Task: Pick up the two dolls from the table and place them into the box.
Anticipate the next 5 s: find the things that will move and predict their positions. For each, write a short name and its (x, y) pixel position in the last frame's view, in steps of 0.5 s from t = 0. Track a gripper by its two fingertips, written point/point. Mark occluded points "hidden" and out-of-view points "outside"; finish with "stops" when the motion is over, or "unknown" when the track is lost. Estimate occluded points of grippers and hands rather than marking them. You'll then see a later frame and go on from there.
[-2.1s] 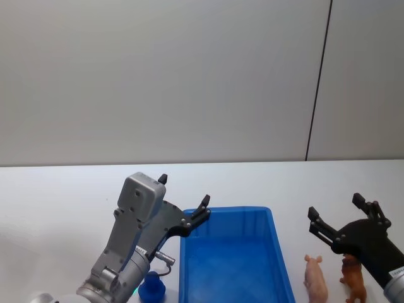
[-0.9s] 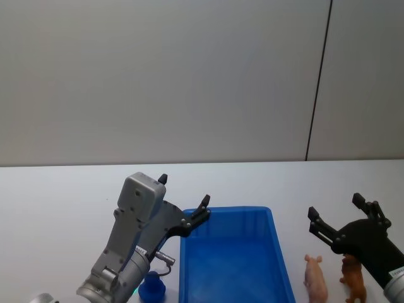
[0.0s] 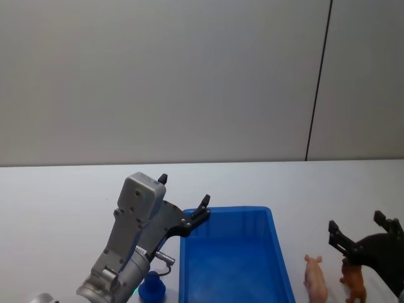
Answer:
brown toy lion: (353, 279) (353, 279) (353, 279) (353, 279) (349, 269) (322, 242) (295, 216) (245, 230) (213, 263) stops
robot's right gripper: (331, 225)/(374, 215) (340, 249)/(383, 241) (337, 272)/(378, 263) (339, 283)/(364, 277) (346, 278)/(360, 275) (332, 242)/(346, 238) (290, 220)/(303, 215) (237, 220)/(252, 213) (221, 224)/(251, 209) (244, 223)/(279, 208) (280, 230)/(319, 217)

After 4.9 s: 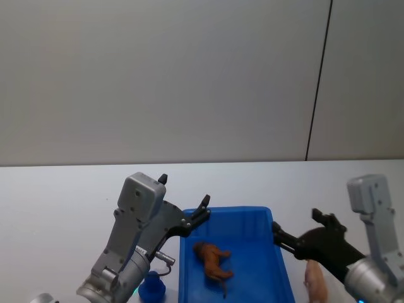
pink toy pig: (316, 281) (316, 281) (316, 281) (316, 281) (316, 280) (318, 270) (304, 244) (273, 223) (242, 269) (246, 271) (247, 271)
robot's right gripper: (274, 227)/(312, 213) (296, 247)/(336, 234) (298, 272)/(337, 259) (290, 284)/(328, 269) (296, 284)/(322, 275) (310, 277)/(325, 273) (297, 246)/(311, 241) (261, 227)/(275, 220) (239, 229)/(264, 216) (251, 226)/(287, 211) (276, 224)/(314, 212)

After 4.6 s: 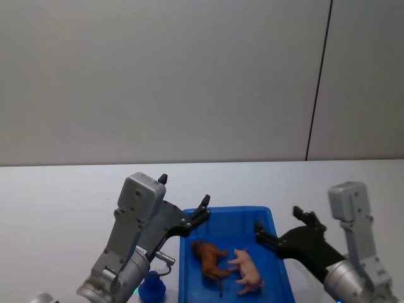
rounded blue toy: (152, 288) (152, 288) (152, 288) (152, 288) (152, 288) (152, 288) (152, 288) (152, 288) (150, 284) (151, 262) (174, 250)
robot's left gripper: (164, 178)/(204, 198) (164, 178)/(204, 198) (151, 186)/(192, 204) (127, 209)/(168, 224) (117, 233)/(157, 247) (121, 252)/(159, 266) (127, 261)/(163, 277) (138, 267)/(164, 279) (146, 270)/(156, 276) (147, 250)/(155, 254) (167, 216)/(173, 220)
robot's right gripper: (257, 225)/(294, 210) (278, 224)/(317, 213) (285, 224)/(324, 213) stops

